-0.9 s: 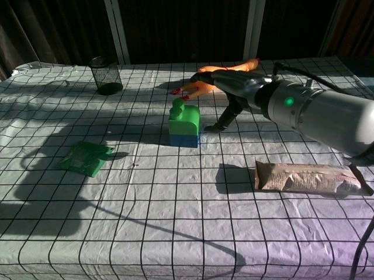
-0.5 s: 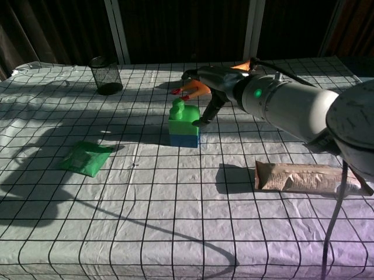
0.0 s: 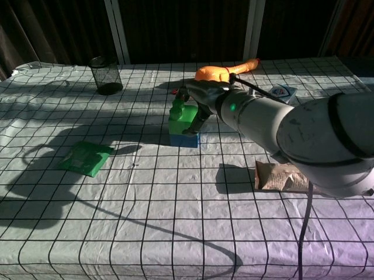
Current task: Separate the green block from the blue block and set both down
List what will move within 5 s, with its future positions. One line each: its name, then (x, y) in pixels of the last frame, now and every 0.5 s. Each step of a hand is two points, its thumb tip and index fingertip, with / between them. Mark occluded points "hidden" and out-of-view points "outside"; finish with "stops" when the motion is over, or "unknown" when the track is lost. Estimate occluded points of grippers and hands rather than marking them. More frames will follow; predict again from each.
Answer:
green toy block: (184, 118) (183, 119) (179, 114) (166, 86) (145, 39) (102, 34) (93, 39) (87, 45) (93, 39) (119, 22) (193, 14)
blue toy block: (185, 135) (184, 136) (181, 130) (167, 109) (141, 75) (98, 73) (90, 78) (85, 83) (84, 80) (72, 69) (46, 72)
left robot hand: outside outside outside outside (38, 64)/(54, 79) (74, 71)/(100, 80) (71, 85)/(109, 80) (74, 90)/(113, 80) (70, 82)/(106, 74) (54, 72)/(80, 61) (32, 82)/(47, 62)
right robot hand: (182, 132)/(177, 98) (181, 132)/(178, 100) (177, 127)/(173, 95) (165, 102)/(164, 68) (142, 56)/(146, 18) (98, 49)/(104, 14) (89, 55)/(97, 21) (82, 62)/(93, 28) (89, 54)/(102, 23) (115, 32)/(128, 7) (190, 18)/(195, 10)

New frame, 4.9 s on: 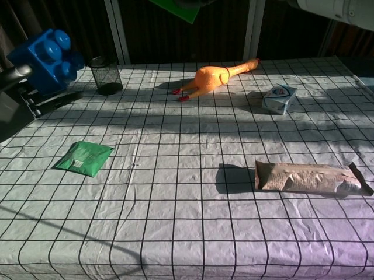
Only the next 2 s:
green toy block: (178, 0) (254, 72) (253, 112) (251, 131) (250, 133)
blue toy block: (46, 62) (46, 115) (53, 142) (56, 153) (56, 153)
left robot hand: (31, 69)/(50, 54) (34, 131)/(37, 96) (48, 155)/(55, 124) (30, 155)/(44, 111) outside
right robot hand: (175, 1)/(182, 0) (252, 86)/(247, 51) (256, 123)/(242, 91) (275, 132)/(255, 94) outside

